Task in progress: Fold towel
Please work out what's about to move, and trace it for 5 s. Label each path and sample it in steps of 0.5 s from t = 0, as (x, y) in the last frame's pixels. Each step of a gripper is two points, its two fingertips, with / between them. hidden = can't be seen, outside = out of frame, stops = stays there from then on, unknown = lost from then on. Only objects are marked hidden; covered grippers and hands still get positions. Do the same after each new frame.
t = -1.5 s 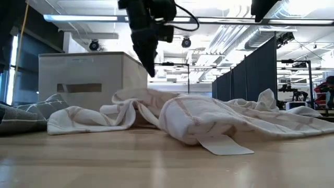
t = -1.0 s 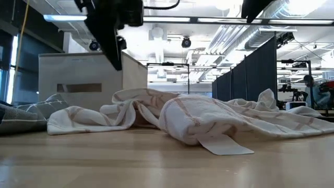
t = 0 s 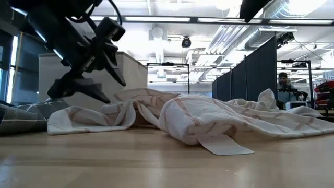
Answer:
white towel with red checks: (191, 118) (190, 117) (190, 116) (188, 115) (186, 113) (186, 116) (187, 119) (183, 117) (179, 109) (180, 77) (179, 65)
left gripper: (110, 103)/(125, 86) (115, 99)/(126, 86) (120, 95)/(127, 87) (117, 84)/(120, 80) (78, 43)/(81, 39) (73, 45)/(76, 42) (72, 61)/(76, 58) (66, 63)/(70, 60) (70, 53)/(74, 51) (100, 9)/(102, 9) outside
right gripper: (246, 23)/(241, 18) (246, 23)/(241, 18) (246, 23)/(241, 18) (250, 26)/(247, 21) (269, 43)/(276, 35) outside (252, 105)/(333, 99) (277, 128)/(328, 125) (311, 158)/(319, 159) outside outside

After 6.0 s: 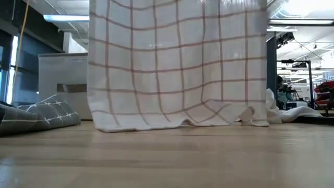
white towel with red checks: (177, 52) (176, 55) hidden (185, 102) (190, 106) (193, 110) (196, 100) (191, 97) (184, 95) (176, 129) (175, 138)
left gripper: outside outside outside outside outside (136, 19)/(138, 16) (90, 18)/(93, 15) (59, 23)/(62, 19) (12, 22)/(16, 19) (9, 61)/(21, 61) (35, 66)/(48, 74)

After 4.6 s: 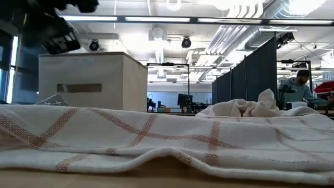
white towel with red checks: (175, 138) (175, 138) (175, 138) (175, 138) (174, 138) (179, 141) (183, 143) (183, 144) (183, 144) (183, 144) (188, 147)
left gripper: (10, 70)/(25, 72) (41, 65)/(54, 74) (57, 75)/(69, 82) (60, 78)/(72, 84) (62, 78)/(74, 85) (63, 78)/(75, 85) (67, 77)/(79, 83) (70, 77)/(82, 83) (73, 78)/(83, 84) stops

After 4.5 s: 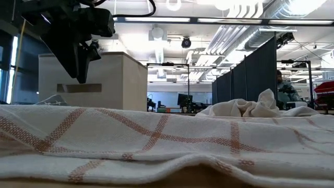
white towel with red checks: (183, 144) (188, 147) (190, 149) (190, 149) (190, 149) (190, 149) (190, 149) (193, 150) (191, 150) (189, 150) (185, 148)
left gripper: (74, 78)/(82, 84) (74, 78)/(83, 84) (74, 78)/(83, 84) (74, 78)/(83, 84) (75, 78)/(84, 84) (75, 78)/(84, 84) (75, 78)/(84, 84) (75, 78)/(84, 84) (78, 79)/(87, 84) (81, 79)/(89, 84) (35, 72)/(49, 76)

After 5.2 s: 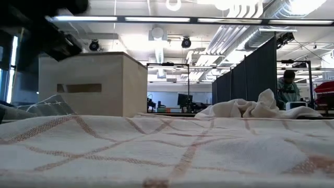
left gripper: (4, 68)/(22, 72) outside outside outside outside outside (44, 90)/(51, 89) (18, 84)/(27, 83) (14, 83)/(23, 82) (17, 84)/(26, 83) (21, 85)/(29, 83)

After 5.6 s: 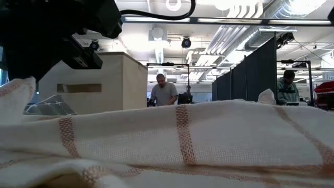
white towel with red checks: (177, 143) (183, 134) (196, 119) (207, 117) (209, 117) (211, 115) (210, 111) (208, 107) (200, 104) (192, 101) (185, 99)
left gripper: (25, 86)/(33, 84) (26, 83)/(34, 82) (68, 60)/(74, 57) (144, 31)/(147, 28) (150, 32)/(153, 28) (151, 32)/(153, 29) (141, 33)/(144, 30) (128, 30)/(132, 27) (83, 30)/(87, 27) (37, 30)/(42, 27) (1, 30)/(6, 27)

